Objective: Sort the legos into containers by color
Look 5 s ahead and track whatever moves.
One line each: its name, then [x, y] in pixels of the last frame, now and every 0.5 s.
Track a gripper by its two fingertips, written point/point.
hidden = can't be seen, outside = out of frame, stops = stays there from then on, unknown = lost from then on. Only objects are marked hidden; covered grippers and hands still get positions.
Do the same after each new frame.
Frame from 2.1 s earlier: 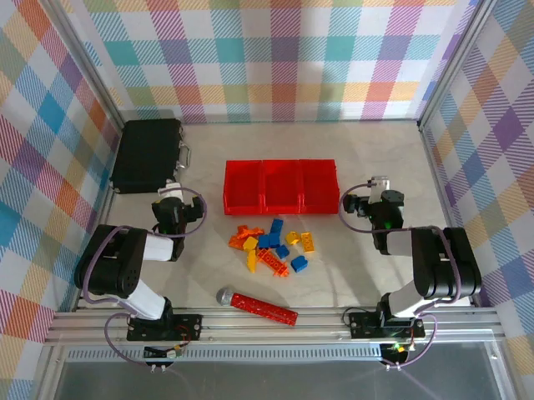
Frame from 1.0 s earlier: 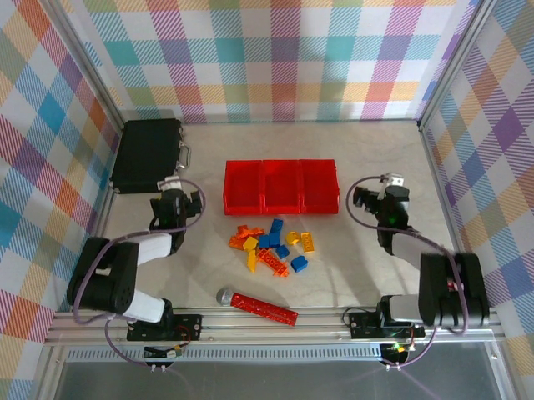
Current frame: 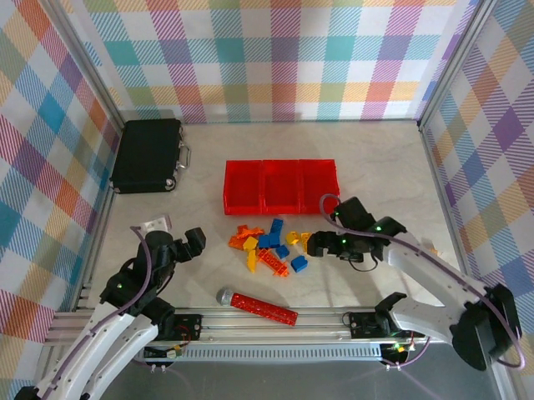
long yellow lego brick: [307, 242] [307, 242] [307, 242] [307, 242] [308, 242] [309, 242] [312, 241] [318, 216] [322, 186] [316, 185] [317, 193]
robot's left gripper: [169, 240]/[197, 231] [176, 239]/[203, 231] [180, 235]/[207, 228] [181, 235]/[207, 228] [180, 235]/[204, 227] [181, 236]/[205, 227] [182, 236]/[206, 228] [185, 233]/[209, 226] [190, 229]/[215, 222] stops
robot's right gripper: [312, 250]/[339, 254] [302, 249]/[326, 249] [297, 247]/[321, 245] [297, 249]/[320, 246] [300, 246]/[321, 243] [303, 245]/[319, 242] [307, 243]/[317, 241] [310, 219]/[319, 217] [314, 184]/[322, 183] [311, 184]/[319, 183] [311, 190]/[323, 188]

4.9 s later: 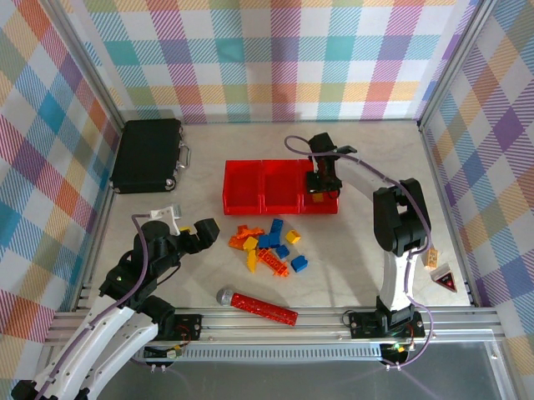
small yellow lego brick: [293, 238] [293, 238] [293, 238] [293, 238] [293, 238] [293, 238] hidden hidden hidden [311, 174] [311, 176]
robot's left gripper: [191, 229]/[215, 222] [190, 229]/[214, 222] [191, 230]/[215, 223] [191, 229]/[214, 223] [188, 229]/[212, 225] [188, 230]/[212, 226] [188, 230]/[212, 226] [185, 231]/[210, 227] stops
robot's right gripper: [312, 190]/[323, 188] [310, 182]/[322, 180] [307, 206]/[327, 209] [289, 229]/[310, 238] [286, 227]/[305, 239] [285, 228]/[301, 239] [288, 233]/[301, 241] [293, 232]/[301, 237] [308, 197]/[317, 201] [307, 168]/[316, 168] [309, 177]/[321, 177]

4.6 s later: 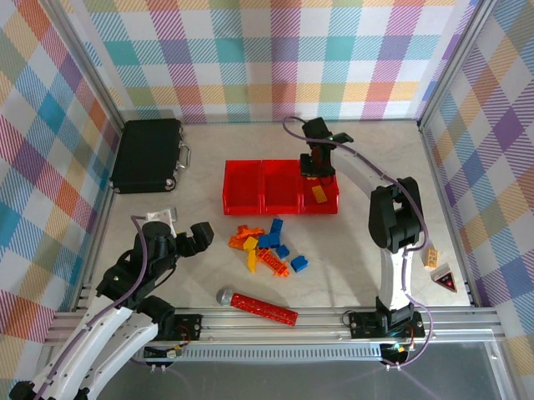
blue lego brick: [299, 263] [299, 263] [299, 263] [299, 263] [299, 263] [299, 263] [299, 263] hidden hidden hidden [279, 179]
robot's right gripper: [308, 172]/[316, 172] [309, 178]/[321, 178] [308, 174]/[324, 175] [302, 239]/[324, 241] [304, 257]/[326, 271] [295, 253]/[314, 269] [292, 254]/[308, 269] [291, 260]/[304, 270] [299, 258]/[307, 263] [299, 190]/[308, 192] [278, 178]/[287, 177]

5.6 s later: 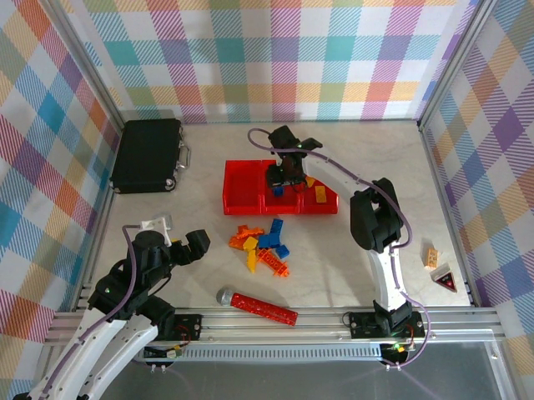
blue lego brick: [278, 189] hidden [279, 178] stops
robot's left gripper: [178, 241]/[205, 233] [176, 240]/[202, 232] [172, 238]/[199, 229] [170, 235]/[198, 227] [166, 234]/[194, 226] stops
robot's right gripper: [272, 184]/[285, 182] [276, 193]/[293, 190] [276, 258]/[296, 248] [266, 266]/[285, 255] [256, 264]/[273, 252] [253, 263]/[269, 252] [259, 264]/[274, 252] [261, 264]/[276, 253] [261, 267]/[275, 256] [262, 272]/[274, 259] [271, 267]/[279, 261]

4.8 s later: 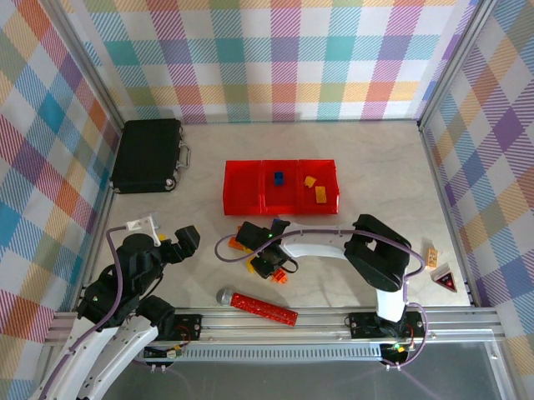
orange lego chassis: [272, 268] [273, 252] [255, 192] [239, 174] [238, 176] [241, 183] [241, 189] stops
robot's left gripper: [165, 235]/[193, 227] [165, 235]/[193, 227] [165, 235]/[193, 228] [164, 236]/[191, 228] [165, 236]/[193, 228] [166, 235]/[194, 228] [167, 235]/[195, 228] [175, 231]/[202, 224] [181, 229]/[208, 222] stops
robot's right gripper: [265, 269]/[273, 261] [265, 248]/[273, 242] [252, 181]/[261, 179] [231, 168]/[240, 166] [232, 169]/[241, 169] [236, 174]/[246, 174] [235, 175]/[249, 175] [246, 166]/[270, 166] [290, 204]/[319, 208] [289, 238]/[314, 243] [275, 249]/[301, 253]

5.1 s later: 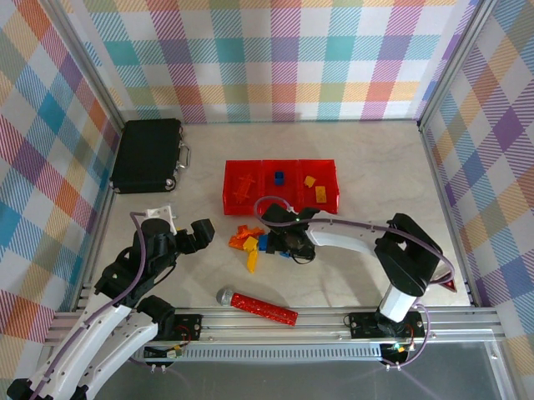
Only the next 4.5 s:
small blue lego brick: [286, 251] [286, 251] [286, 251] hidden hidden hidden hidden [276, 189] hidden [278, 189]
robot's left gripper: [181, 229]/[209, 223] [181, 229]/[209, 223] [181, 229]/[209, 223] [181, 229]/[209, 223] [181, 229]/[209, 223] [182, 230]/[209, 224] [182, 231]/[209, 226] [182, 231]/[209, 226] [180, 235]/[206, 229] [191, 244]/[216, 238]
robot's right gripper: [275, 248]/[301, 252] [275, 249]/[300, 252] [282, 250]/[298, 252] [285, 249]/[295, 249] [288, 236]/[297, 235] [279, 191]/[288, 190] [274, 187]/[285, 184] [273, 187]/[291, 184] [273, 216]/[294, 215] [284, 219]/[314, 219]

